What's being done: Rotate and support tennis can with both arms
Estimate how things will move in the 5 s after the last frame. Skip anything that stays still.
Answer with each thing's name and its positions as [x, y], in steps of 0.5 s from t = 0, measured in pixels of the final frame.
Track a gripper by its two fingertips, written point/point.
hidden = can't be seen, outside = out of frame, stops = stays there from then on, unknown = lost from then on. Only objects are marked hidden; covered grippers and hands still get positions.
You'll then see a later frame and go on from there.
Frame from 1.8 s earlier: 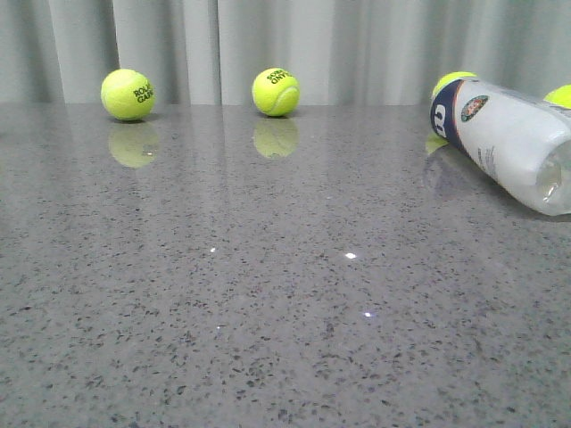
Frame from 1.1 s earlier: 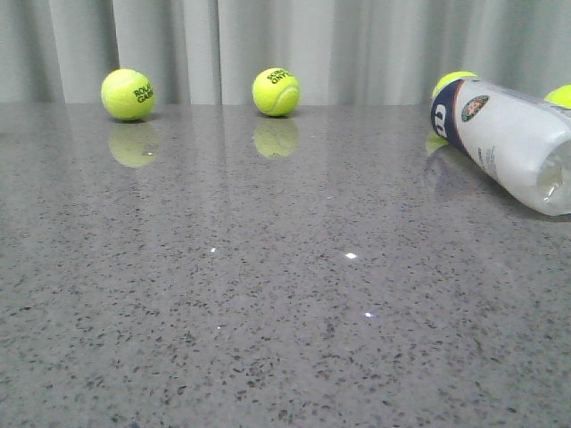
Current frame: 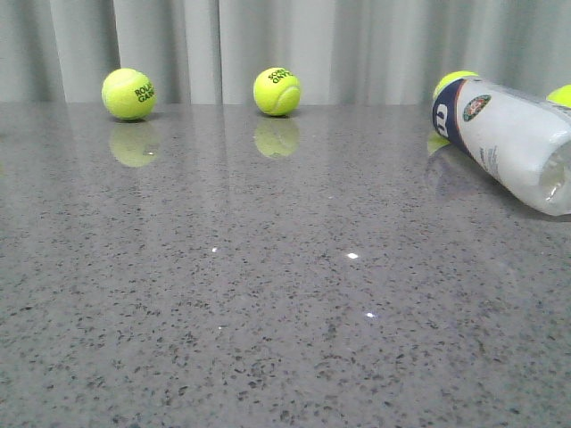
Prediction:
white and blue tennis can: [507, 142] [507, 142] [508, 142] [488, 113] [429, 70] [358, 131] [355, 137] [353, 143] stops
robot's right gripper: outside outside [511, 140]/outside [504, 171]/[569, 188] [411, 107]/[431, 96] [364, 206]/[354, 181] [364, 210]/[353, 180] [367, 189]/[355, 159] [401, 46]/[398, 39] [404, 17]/[404, 17] outside

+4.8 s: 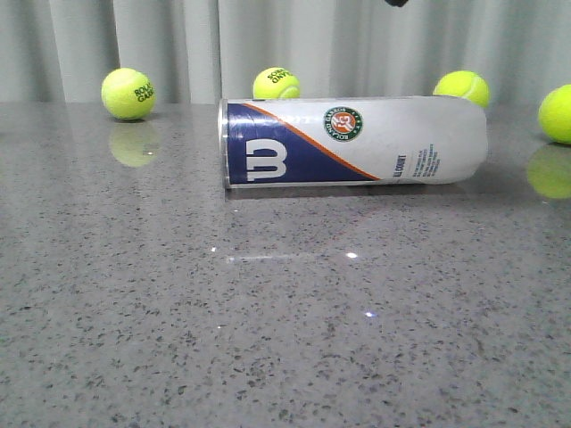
white and blue tennis can: [353, 143] [353, 143] [353, 143] [353, 143] [353, 143] [353, 143] [353, 143] [354, 142] [359, 133] [360, 84] [281, 42]
robot's left gripper: outside outside outside outside outside outside [26, 103]/[83, 24] [245, 134]/[284, 59] [330, 122]/[345, 87] [349, 75]/[352, 66] outside
robot's right gripper: [422, 13]/[422, 13] outside outside outside stops

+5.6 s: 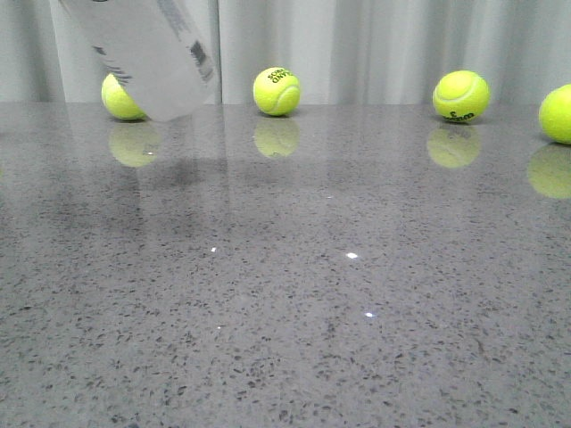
white and blue tennis can: [127, 9] [152, 49] [164, 78] [181, 83] [198, 87] [188, 95] stops

